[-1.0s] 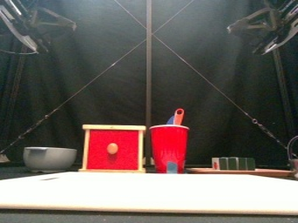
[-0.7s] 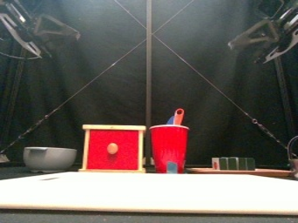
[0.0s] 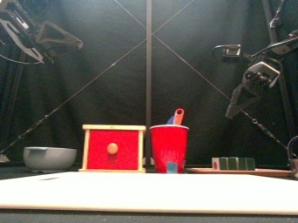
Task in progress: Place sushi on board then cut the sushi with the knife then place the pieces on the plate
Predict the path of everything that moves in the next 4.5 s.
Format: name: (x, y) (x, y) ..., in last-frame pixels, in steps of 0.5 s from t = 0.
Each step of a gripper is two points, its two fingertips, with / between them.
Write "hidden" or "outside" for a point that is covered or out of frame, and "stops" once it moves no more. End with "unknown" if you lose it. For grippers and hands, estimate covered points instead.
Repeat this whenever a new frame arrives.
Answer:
green toy sushi roll: (233, 164) (233, 164) (233, 164) (234, 164) (234, 164) (235, 154) (238, 138) (229, 132) (214, 134) (198, 136)
robot's left gripper: (71, 48)/(71, 48) (71, 49)/(71, 48) (70, 52)/(70, 52) (70, 53)/(70, 53) (69, 54)/(69, 54) (68, 56)/(68, 56) (68, 56)/(68, 56) (69, 56)/(68, 56) (69, 57)/(69, 57) (71, 61)/(71, 61)
robot's right gripper: (225, 116)/(225, 116) (224, 131)/(220, 131) (229, 152)/(223, 150) (230, 159)/(223, 159) (231, 169)/(225, 168) (226, 151)/(225, 154) (228, 133)/(234, 140) (224, 119)/(236, 128) (206, 116)/(226, 126) (173, 128)/(202, 134)

